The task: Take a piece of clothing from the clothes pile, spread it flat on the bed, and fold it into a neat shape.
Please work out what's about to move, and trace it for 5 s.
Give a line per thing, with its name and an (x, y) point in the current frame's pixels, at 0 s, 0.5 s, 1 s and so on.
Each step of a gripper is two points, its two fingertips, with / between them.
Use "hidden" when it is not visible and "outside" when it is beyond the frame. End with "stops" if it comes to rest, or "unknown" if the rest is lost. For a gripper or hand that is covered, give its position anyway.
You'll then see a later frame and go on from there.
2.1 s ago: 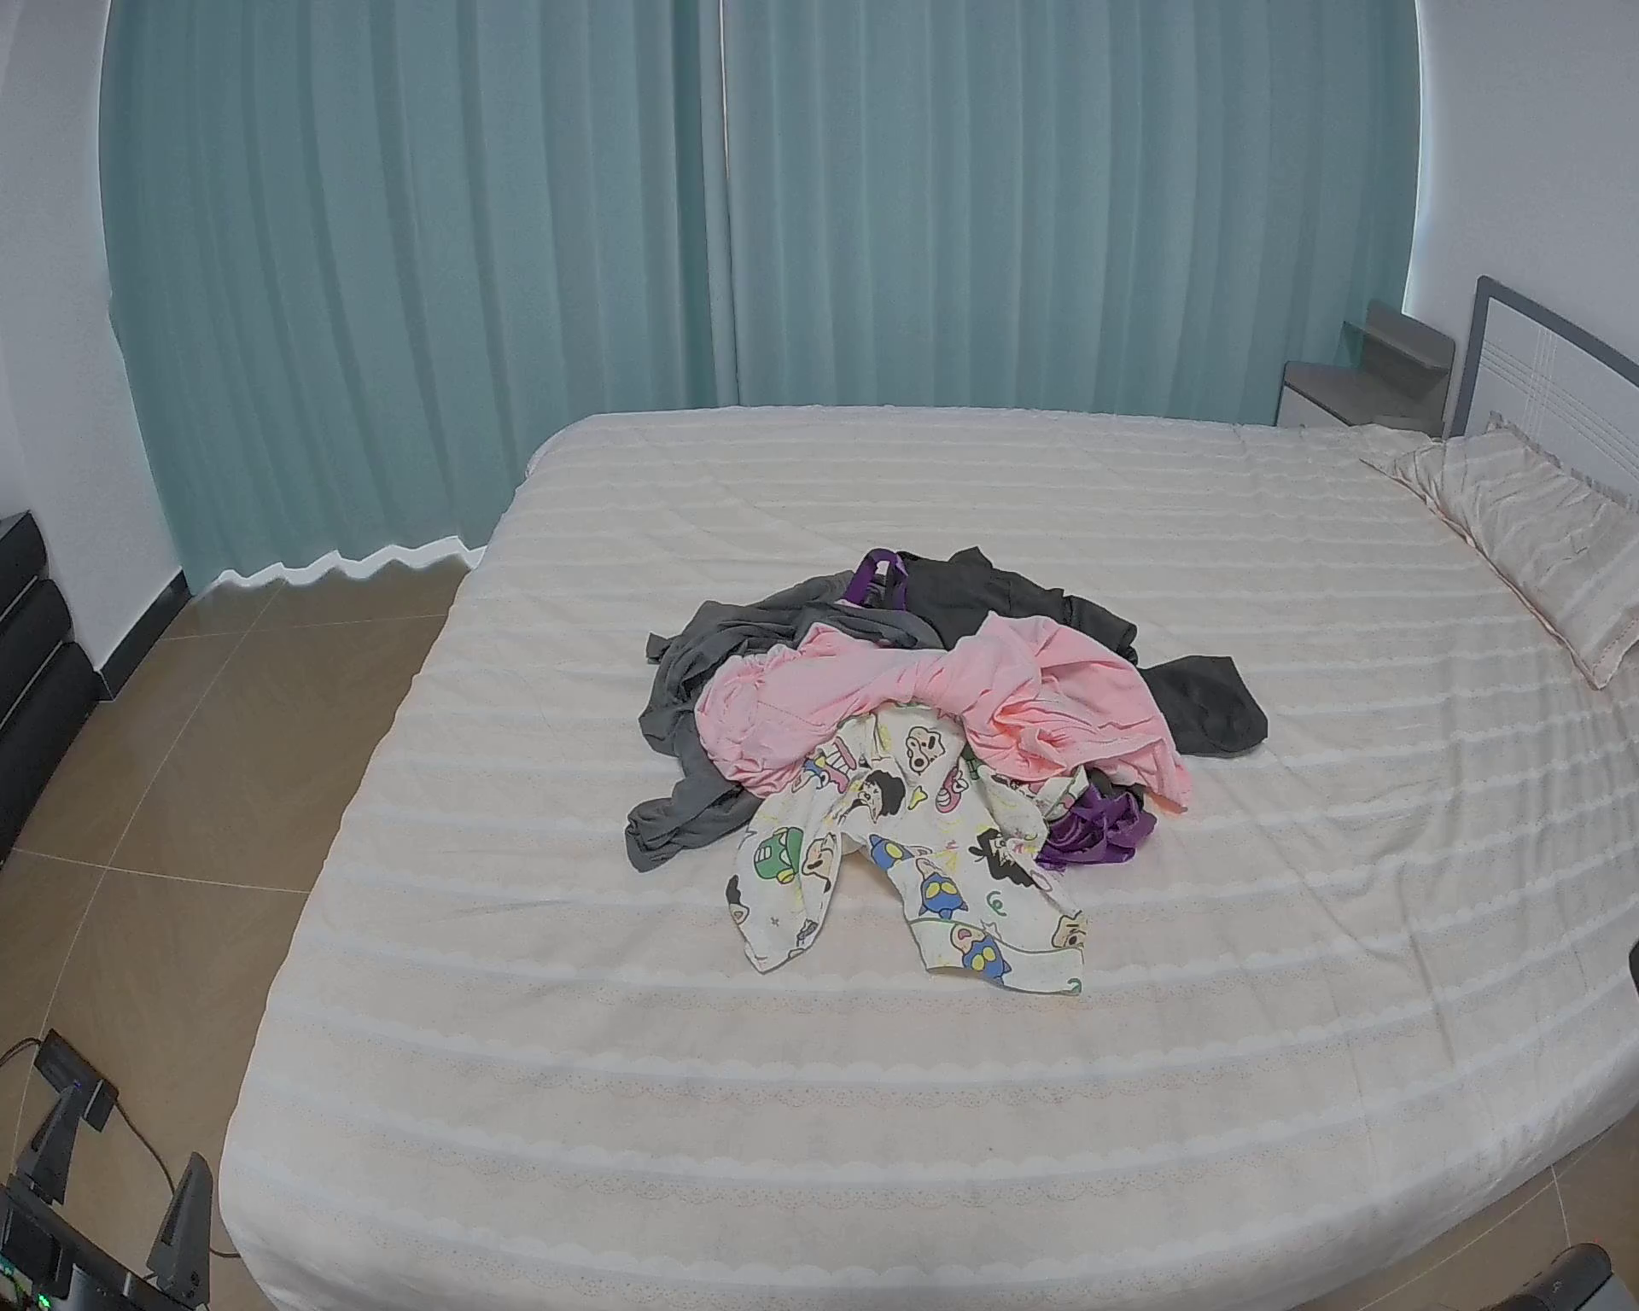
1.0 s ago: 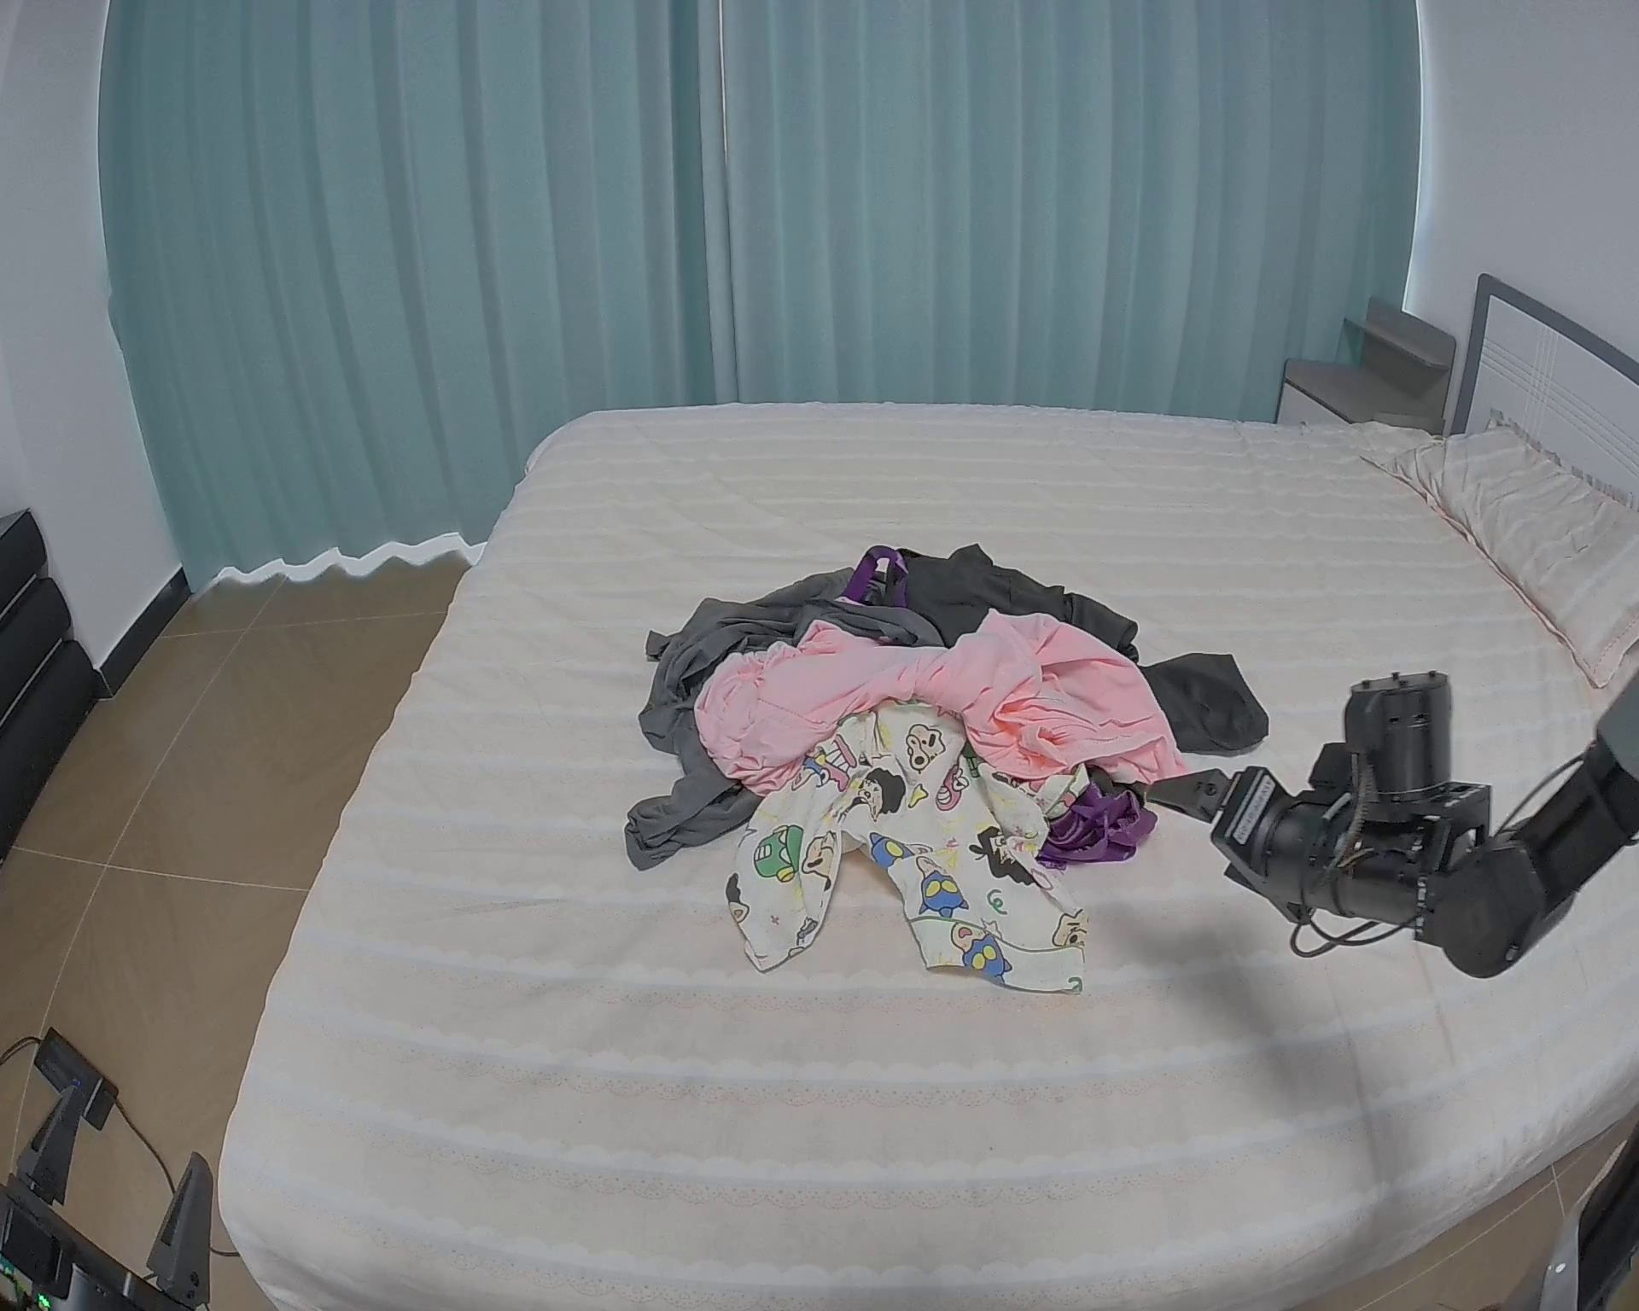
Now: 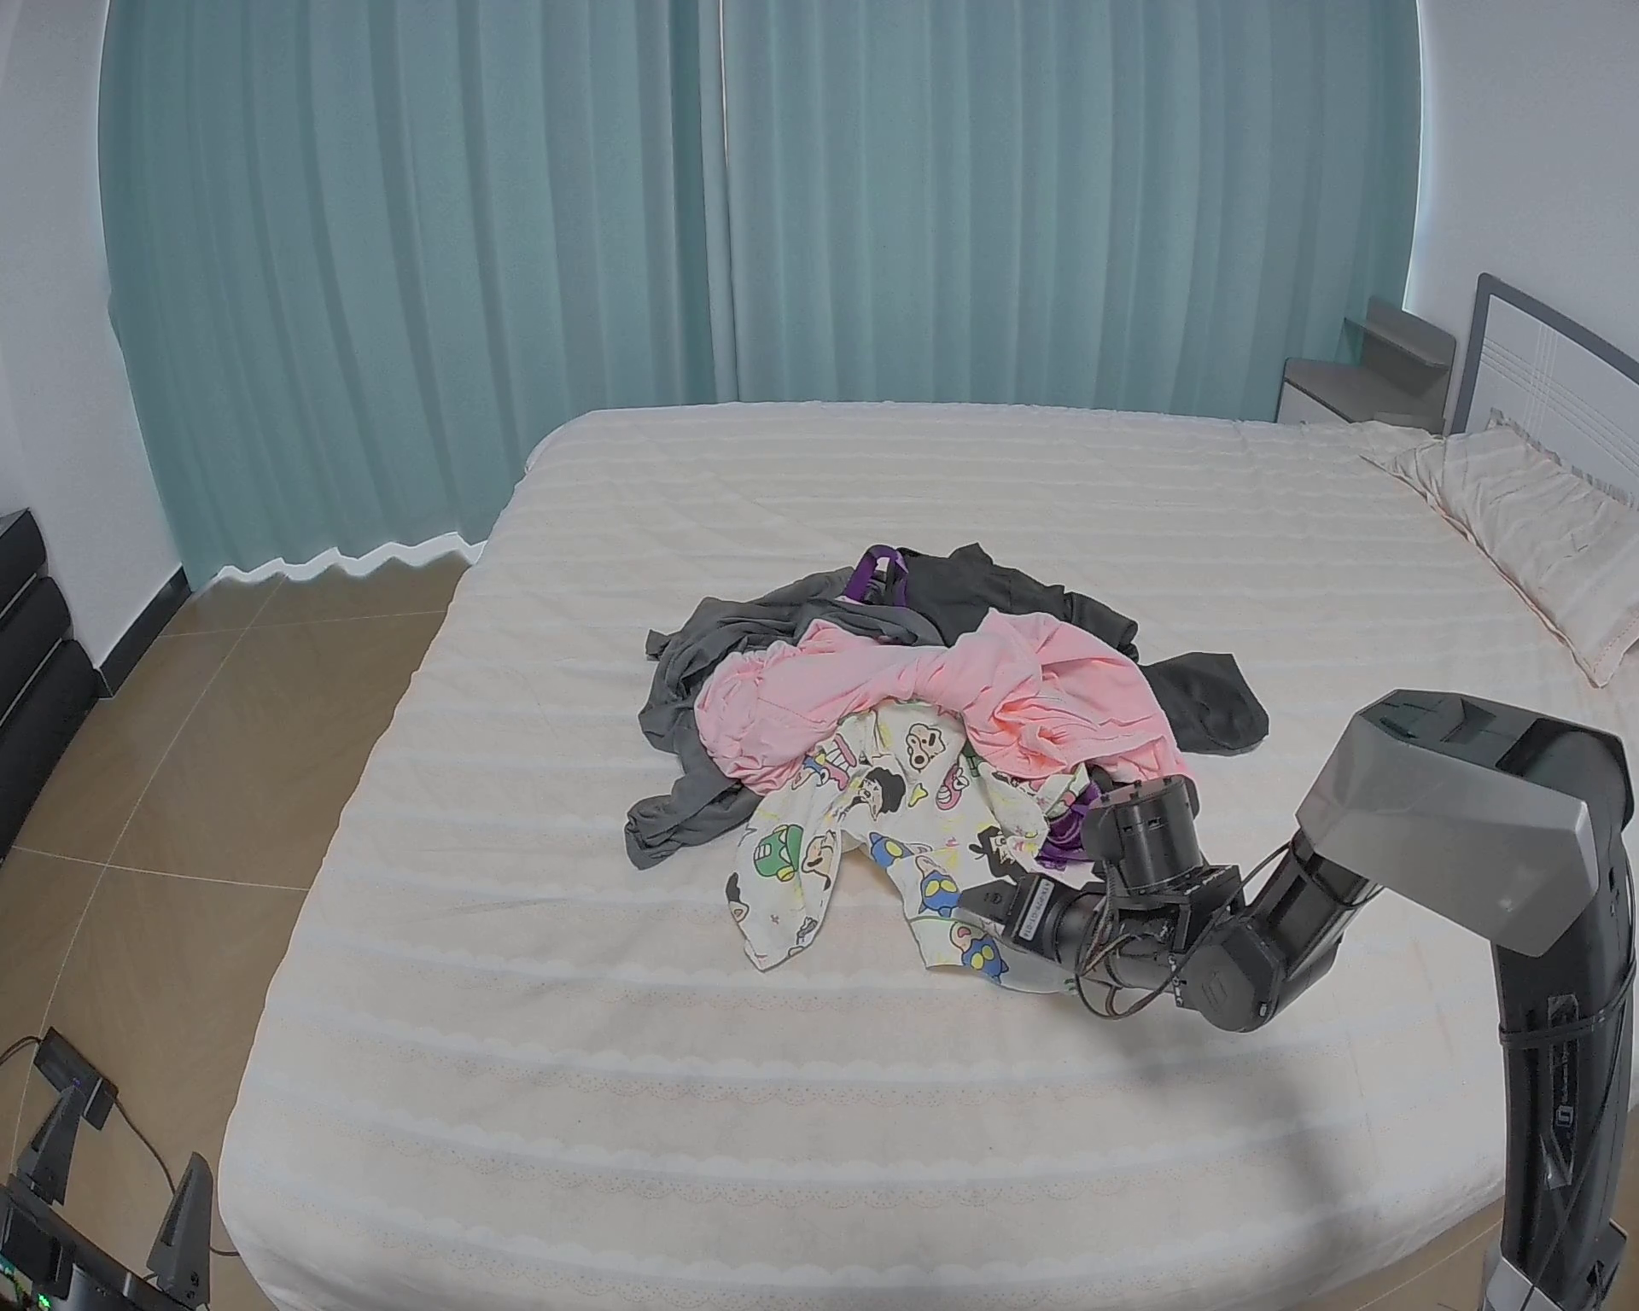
cartoon print pajama shirt: (912, 840) (912, 840) (914, 840) (927, 850) (966, 868) (1012, 881) (1062, 849) (1094, 814) (1102, 793) (1105, 777) (1104, 769)
pink garment: (948, 699) (948, 699) (948, 699) (950, 702) (953, 725) (953, 753) stops
robot's left gripper: (80, 1092)/(197, 1156) (80, 1092)/(197, 1156) (80, 1092)/(197, 1156) (79, 1092)/(197, 1156) (74, 1084)/(194, 1154) (82, 955)/(201, 1090) (358, 887)/(472, 991) (691, 967)/(818, 1021) (786, 1051)/(911, 1095) (820, 1008)/(947, 1019) (803, 982)/(927, 981)
robot's right gripper: (965, 900)/(1057, 944) (940, 921)/(1018, 944) (1004, 947)/(1010, 948) (1061, 965)/(1067, 967) (1127, 950)/(1133, 951) (1242, 854)/(1245, 855) (1326, 730)/(1327, 732) (1344, 562)/(1344, 565) (1303, 531)/(1304, 535) (1294, 489)/(1296, 493) (1270, 475)/(1272, 480)

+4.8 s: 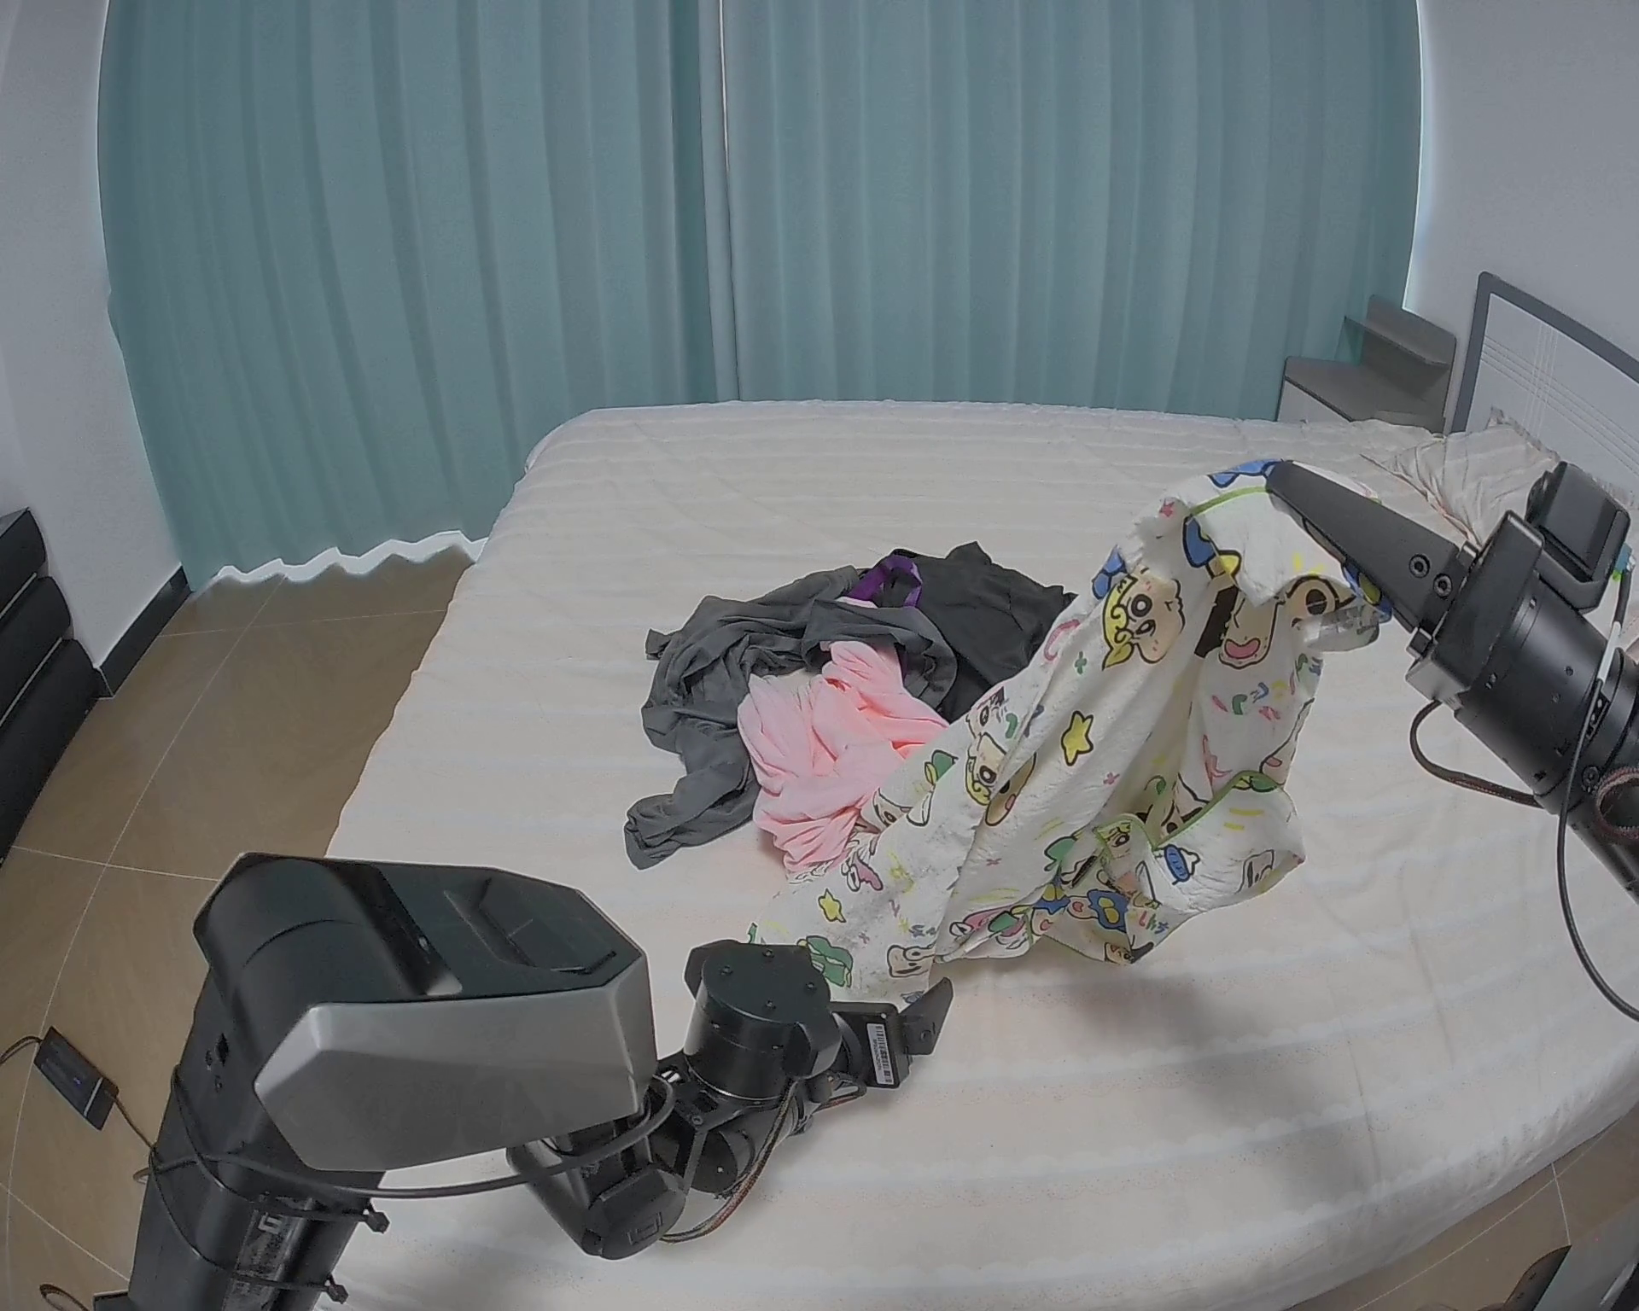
cartoon print pajama shirt: (1106, 768) (1101, 771) (1101, 784) (1043, 746) (985, 709) (927, 786) (942, 1024) (932, 1040) (934, 1007) (927, 986) (907, 980)
pink garment: (953, 761) (953, 761) (953, 761) hidden hidden hidden (953, 794) (953, 794) (949, 764) (929, 751) (859, 749)
robot's left gripper: (812, 981)/(938, 982) (793, 961)/(914, 954) (808, 978)/(813, 978) (666, 850)/(672, 848) (534, 613)/(540, 610) (445, 526)/(450, 521) (620, 775)/(625, 772) (704, 835)/(709, 832) (713, 849)/(720, 845) (708, 837)/(714, 834) (697, 811)/(703, 807)
robot's right gripper: (1279, 474)/(1281, 479) (1269, 482)/(1271, 487) (1277, 504)/(1279, 509) (1300, 640)/(1303, 643) (1358, 442)/(1360, 448) (1368, 551)/(1369, 557) (1210, 859)/(1212, 863) (1168, 958)/(1170, 960) (1190, 941)/(1192, 943) (1211, 912)/(1212, 915) (1237, 865)/(1238, 868)

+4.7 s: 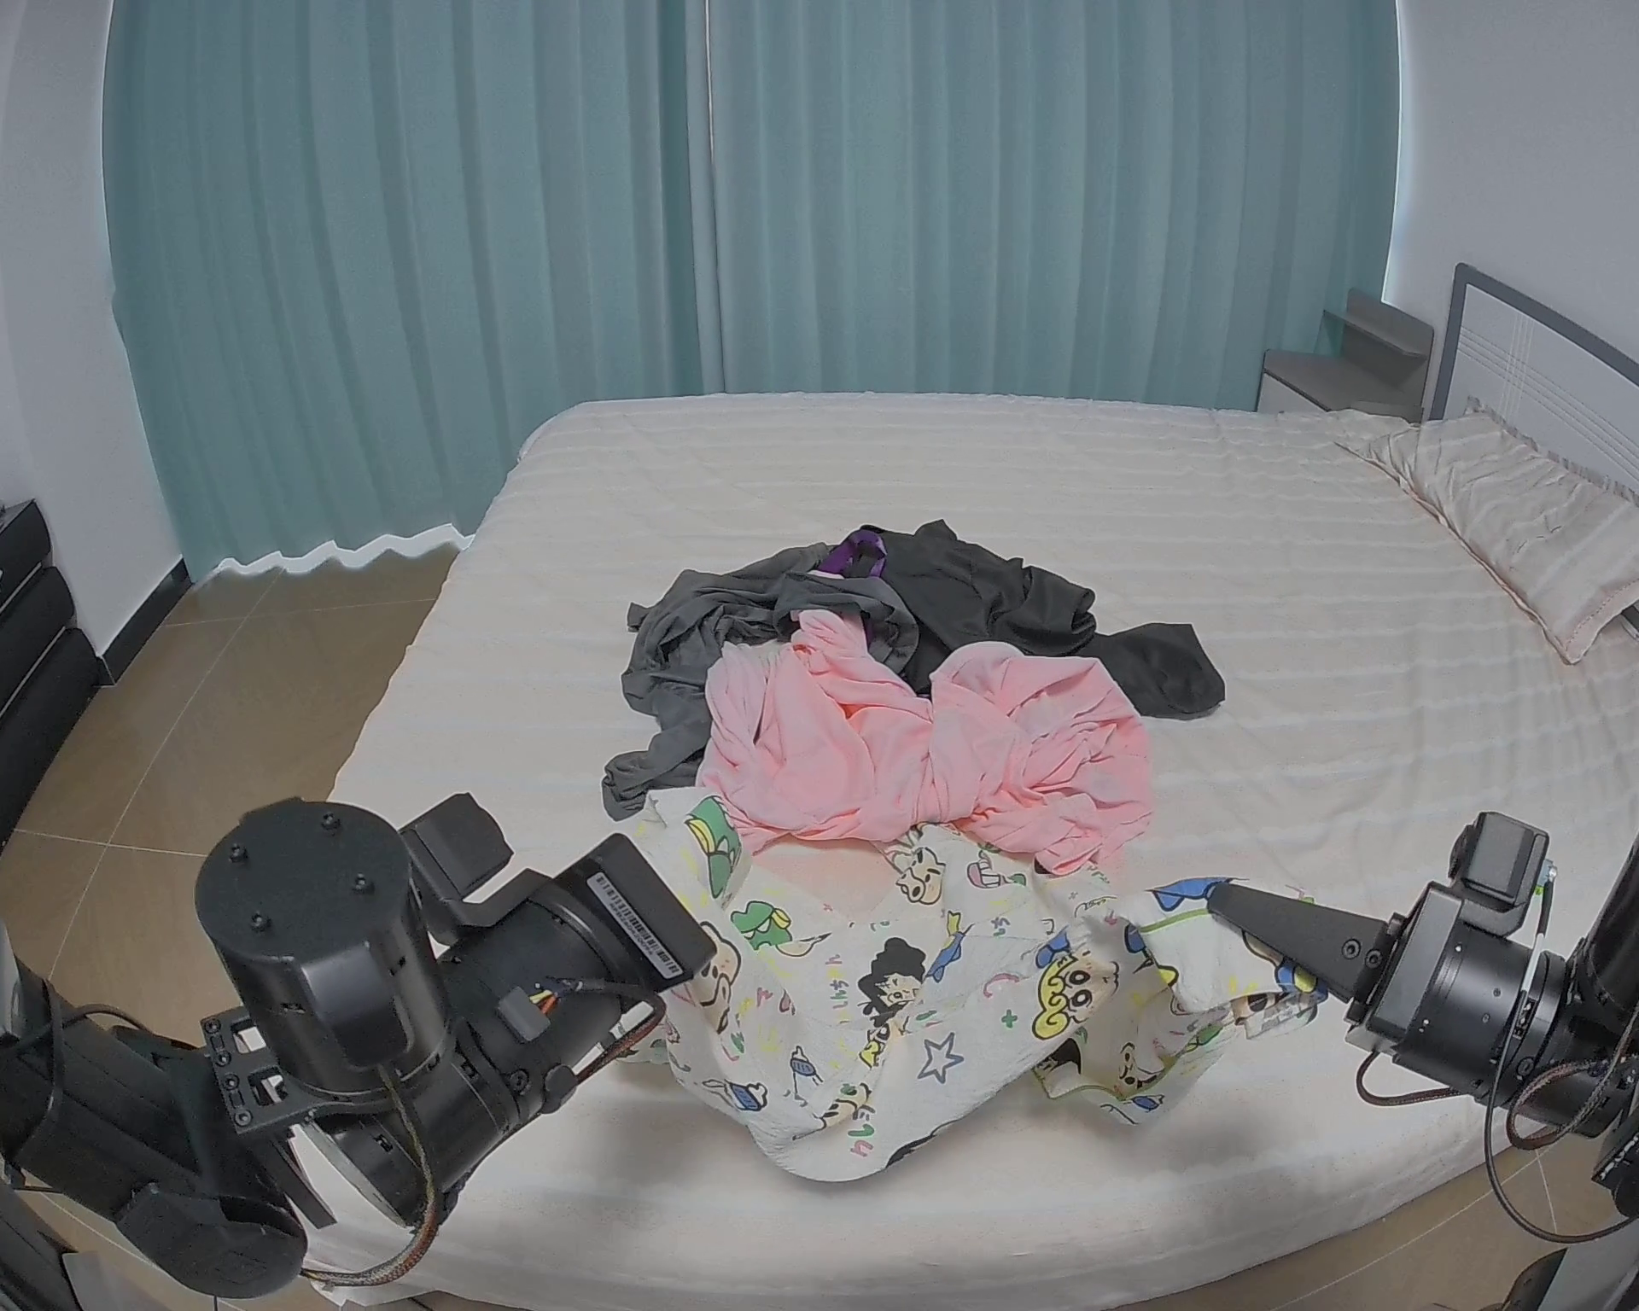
cartoon print pajama shirt: (922, 981) (896, 979) (868, 977) (837, 984) (823, 1001) (819, 1014) (822, 1024) (832, 1037) (866, 1011) (954, 1014) (953, 980)
pink garment: (917, 750) (820, 747) (723, 745) (622, 745) (525, 745) (435, 745) (356, 743) (307, 743) (320, 719) (340, 678) (348, 673)
robot's left gripper: (701, 829)/(707, 826) (696, 809)/(701, 805) (689, 800)/(694, 795) (681, 786)/(686, 782) (676, 781)/(682, 777) (667, 774)/(673, 769) (662, 767)/(667, 763) (655, 767)/(660, 762) (595, 735)/(600, 730) (443, 663)/(446, 658) (332, 644)/(336, 640)
robot's right gripper: (1220, 897)/(1221, 900) (1240, 859)/(1241, 862) (1249, 844)/(1250, 848) (1255, 837)/(1256, 841) (1265, 829)/(1265, 833) (1273, 821)/(1274, 825) (1279, 810)/(1280, 813) (1282, 812)/(1283, 816) (1339, 828)/(1337, 830) (1581, 786)/(1572, 784) (1543, 525)/(1536, 528)

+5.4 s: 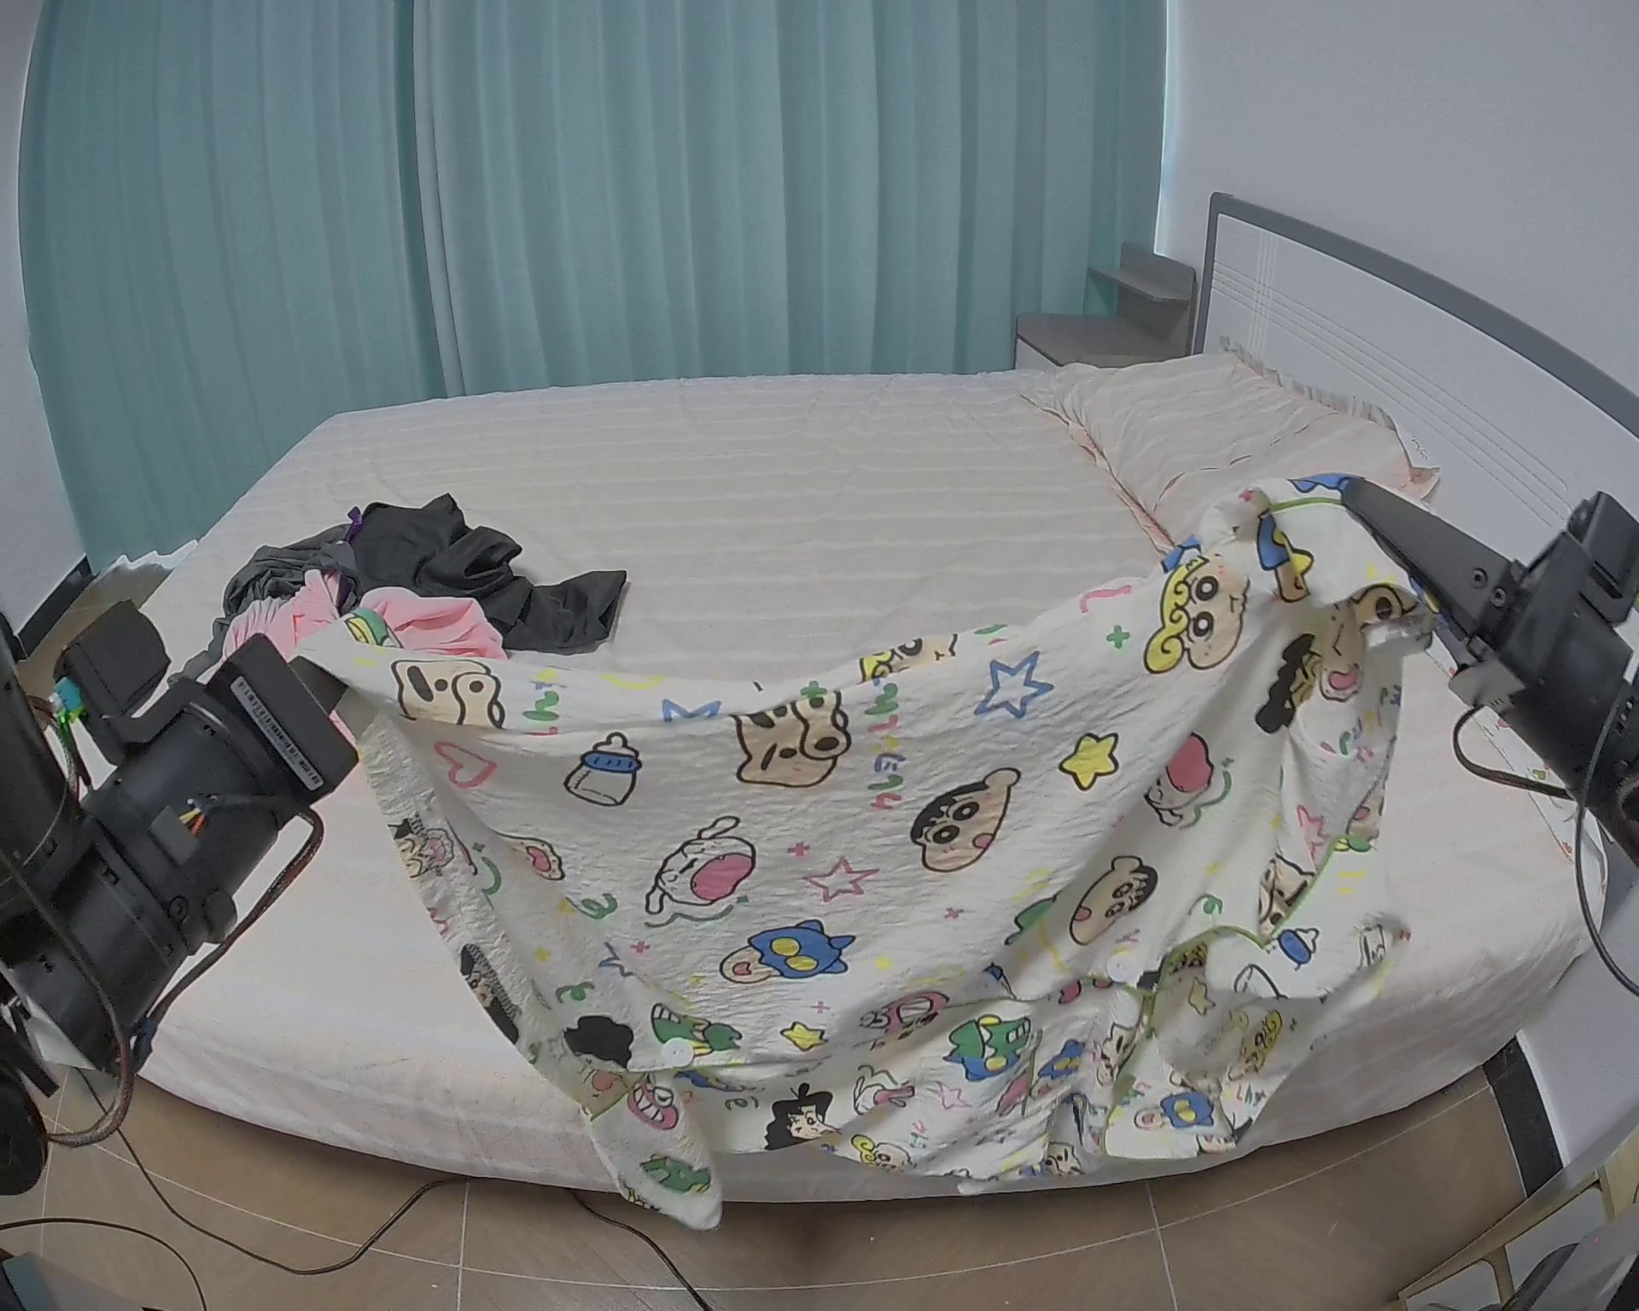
cartoon print pajama shirt: (922, 883) (904, 869) (896, 906) (898, 960) (901, 1003) (900, 1018) (898, 1027) stops
pink garment: (348, 673) (328, 730) (300, 768) (285, 790) (282, 810) stops
robot's left gripper: (365, 629)/(370, 625) (414, 570)/(419, 566) (494, 609)/(499, 605) (547, 713)/(551, 709) (582, 776)/(586, 773) (582, 777)/(595, 768) (518, 792)/(598, 731) (483, 765)/(553, 689) (485, 813)/(542, 705) (522, 902)/(581, 779) (540, 920)/(602, 800)
robot's right gripper: (1350, 488)/(1350, 493) (1266, 424)/(1268, 429) (1208, 476)/(1210, 480) (1179, 573)/(1182, 577) (1151, 654)/(1155, 657) (1100, 692)/(1118, 707) (1099, 637)/(1154, 705) (1157, 681)/(1213, 751) (1220, 862)/(1282, 923) (1190, 972)/(1251, 1012) (1173, 1000)/(1222, 1029)

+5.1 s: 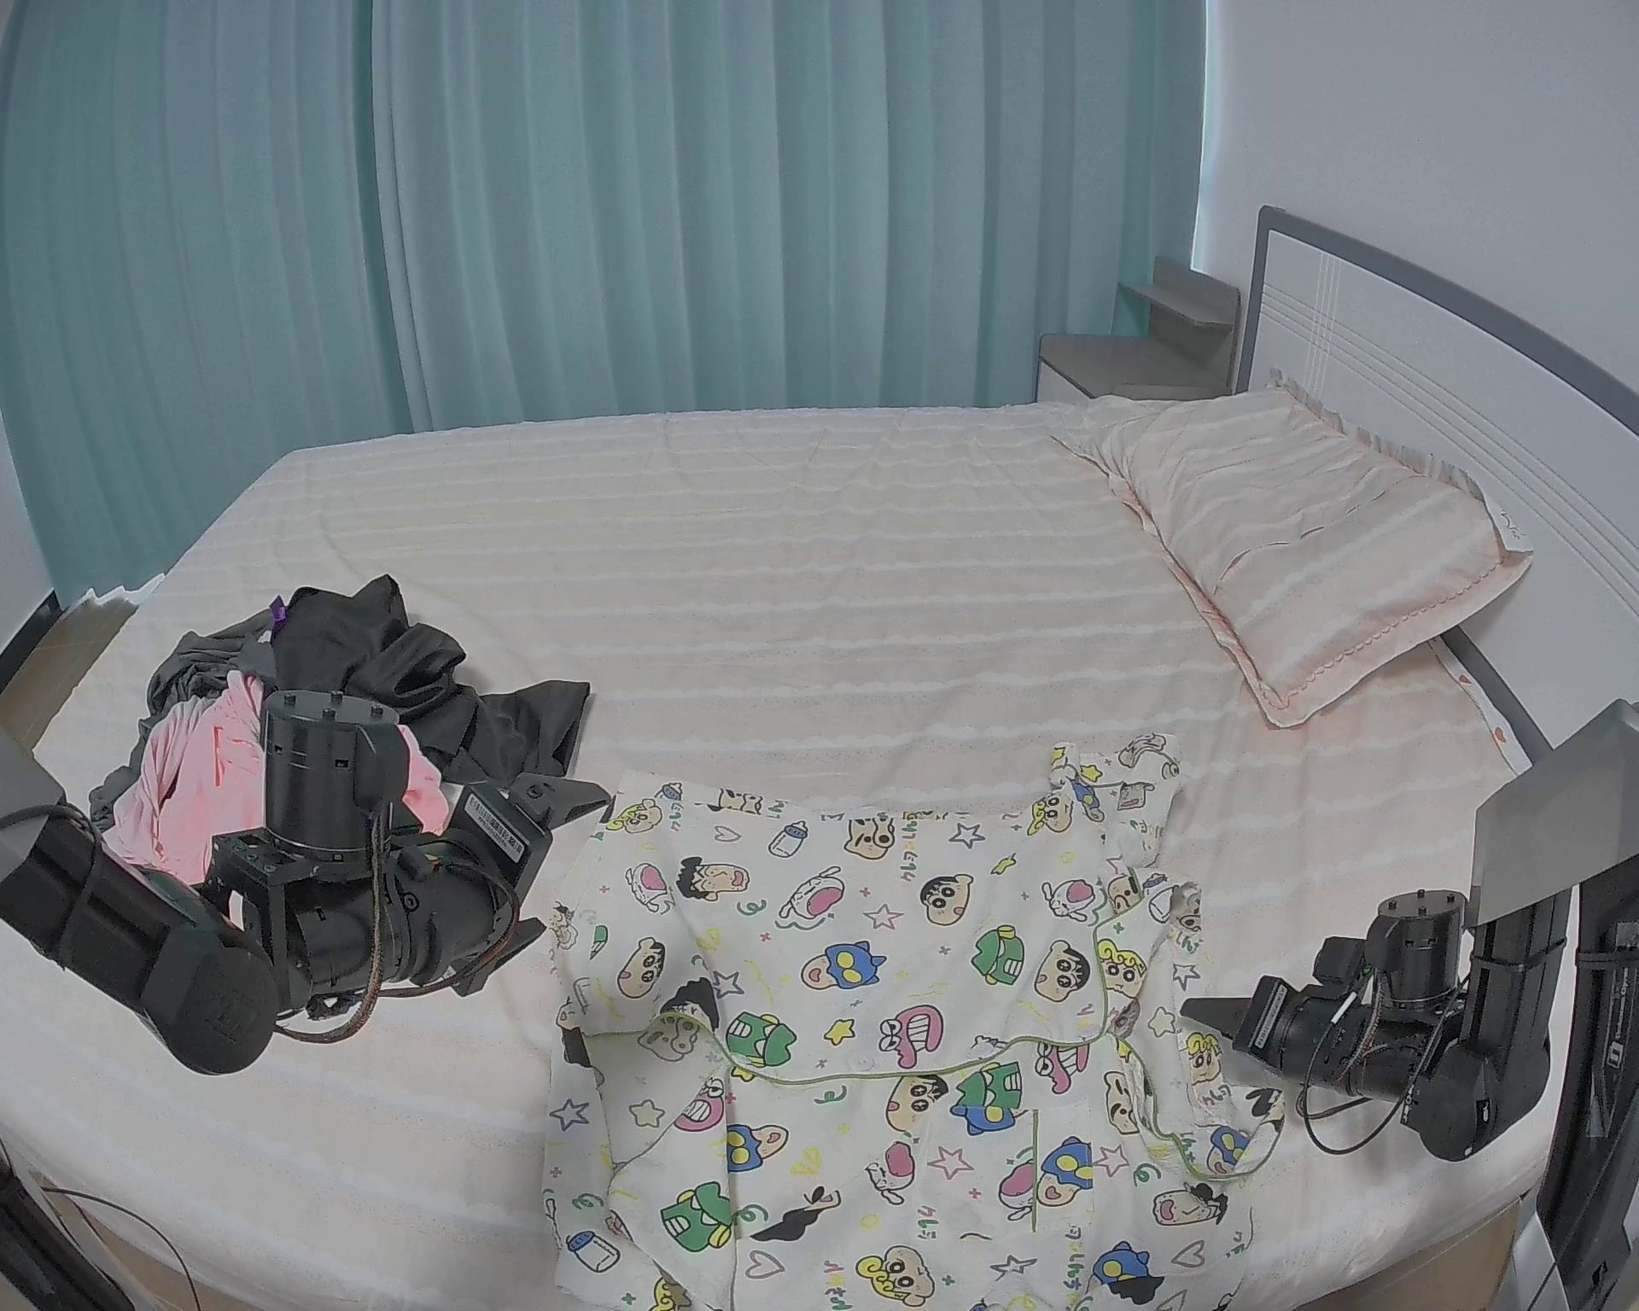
cartoon print pajama shirt: (896, 1037) (899, 1037) (912, 1036) (923, 1033) (930, 1029) stops
robot's right gripper: (1187, 1006)/(1211, 1021) (1221, 1000)/(1224, 1001) (1304, 943)/(1307, 944) (1345, 940)/(1348, 941) (1345, 953)/(1358, 960) (1338, 849)/(1403, 900) (1193, 877)/(1258, 936) (1148, 888)/(1217, 944) (1162, 897)/(1231, 954) (1190, 899)/(1218, 925) (1241, 876)/(1243, 879)

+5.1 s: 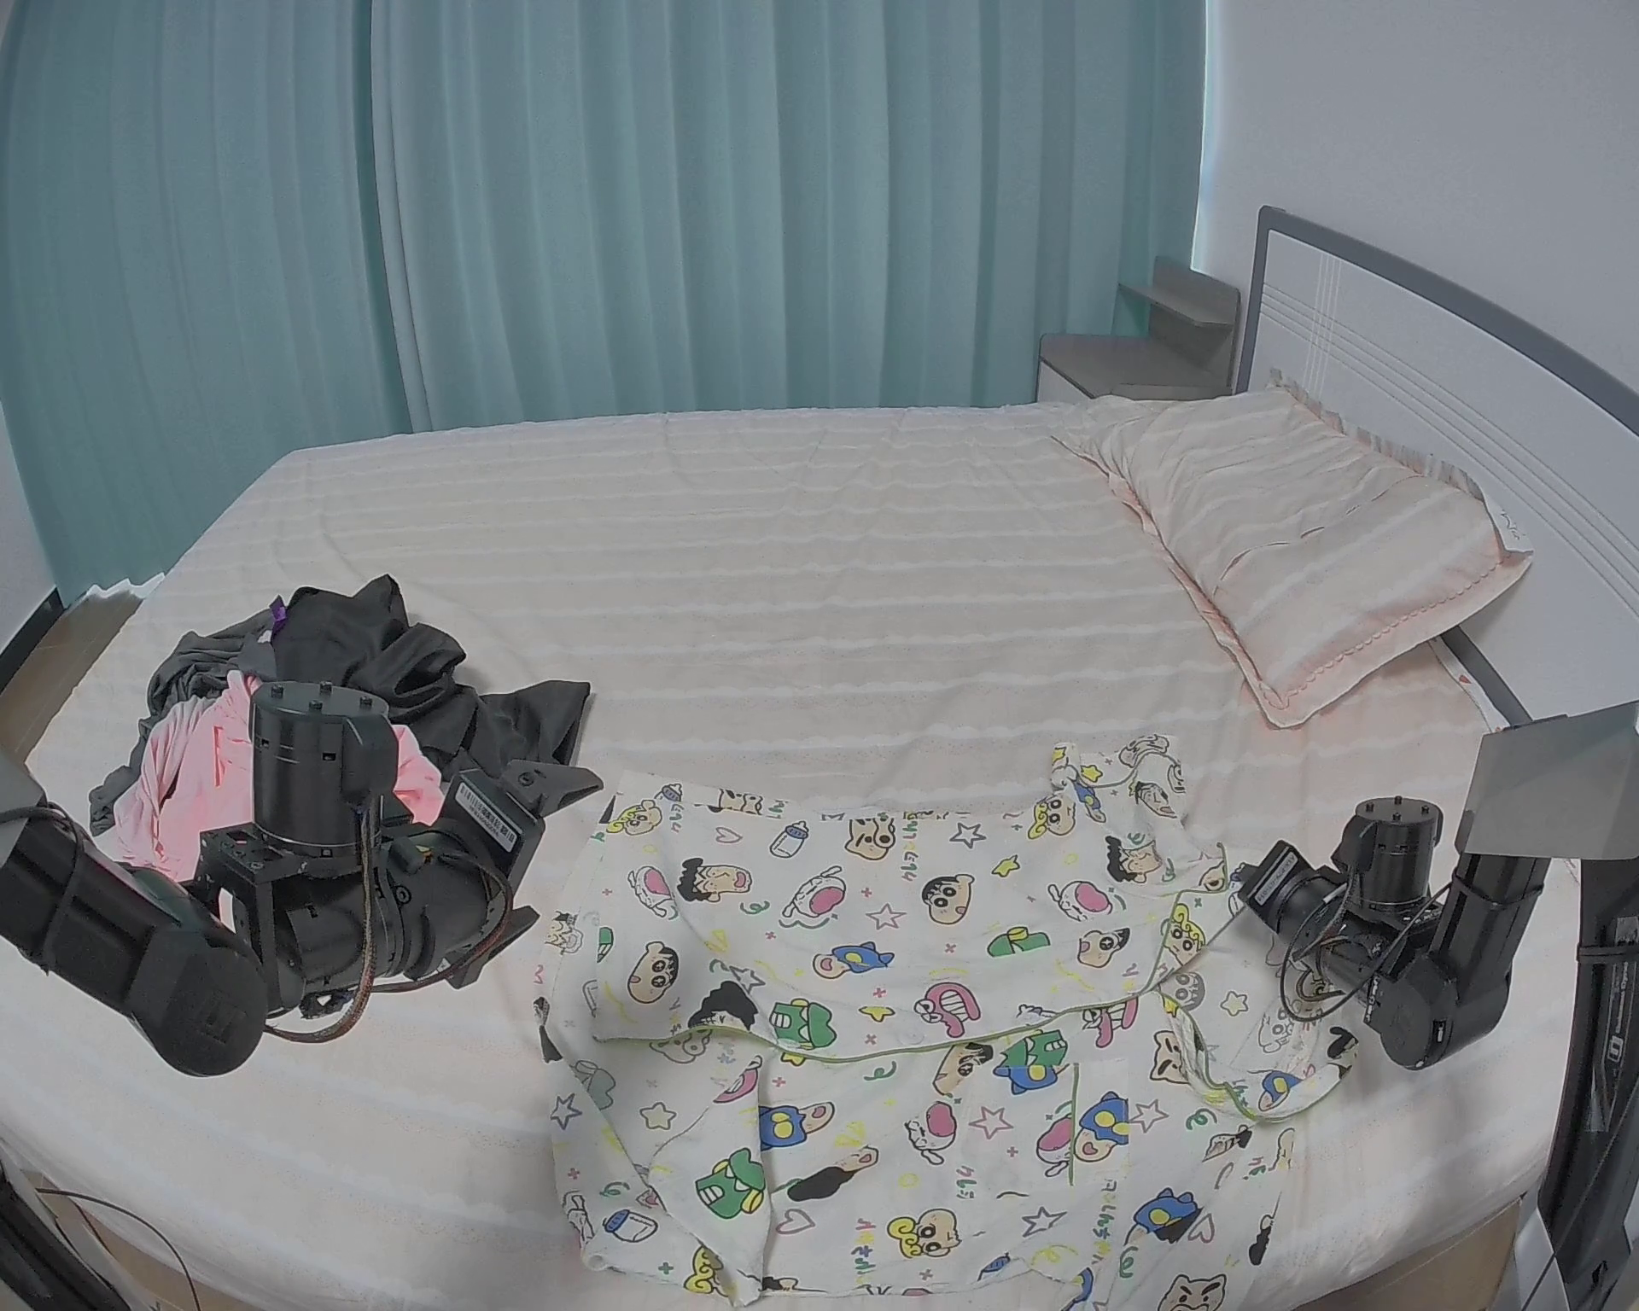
robot's left gripper: (533, 909)/(595, 786) (539, 921)/(601, 801) (553, 1041)/(647, 961) (583, 1075)/(683, 1003) (640, 1099)/(750, 1040) (532, 1157)/(655, 1127) (446, 1178)/(570, 1160) (481, 1134)/(589, 1073) (596, 1150)/(714, 1089) (635, 1170)/(755, 1117) (632, 1187)/(749, 1129)
robot's right gripper: (1246, 872)/(1249, 875) (1234, 846)/(1293, 911) (1286, 868)/(1341, 938) (1273, 894)/(1331, 959) (1269, 886)/(1327, 951) (1264, 887)/(1323, 951) (1265, 886)/(1324, 950) stops

